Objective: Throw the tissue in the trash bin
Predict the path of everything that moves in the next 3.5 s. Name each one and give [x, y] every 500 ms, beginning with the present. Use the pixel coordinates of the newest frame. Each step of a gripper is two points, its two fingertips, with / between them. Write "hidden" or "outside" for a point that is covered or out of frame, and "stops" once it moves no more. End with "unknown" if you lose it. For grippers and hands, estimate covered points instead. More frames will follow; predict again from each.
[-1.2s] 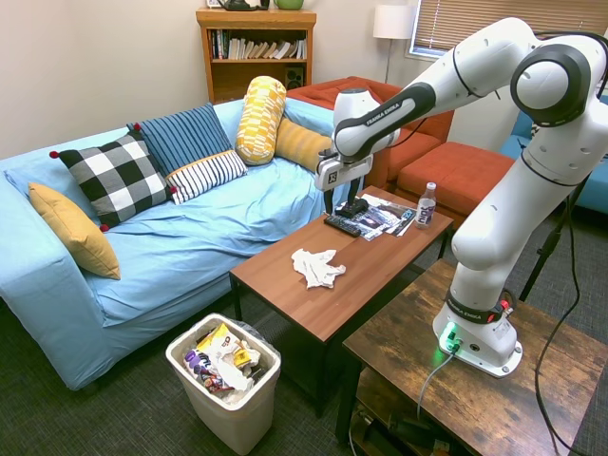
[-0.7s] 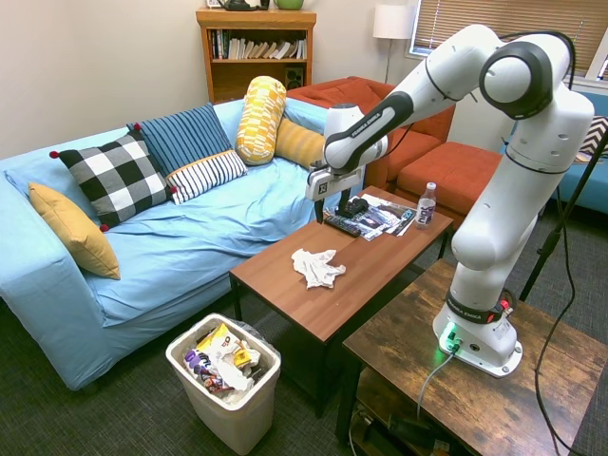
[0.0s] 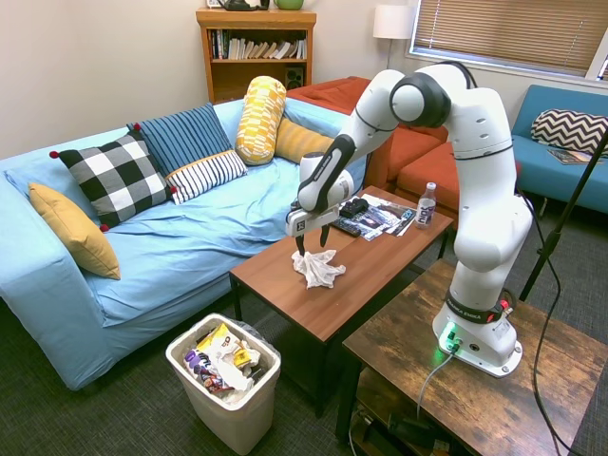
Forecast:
white crumpled tissue: [317, 268] [318, 268] [319, 268] [321, 269] [313, 268] [298, 267] [272, 304] [245, 343]
robot gripper: [302, 256]/[322, 246] [299, 270]/[318, 259] [302, 270]/[317, 262] [307, 268]/[316, 263] [303, 265]/[309, 262] [291, 261]/[296, 258] [264, 295]/[269, 291] [236, 333]/[240, 327]

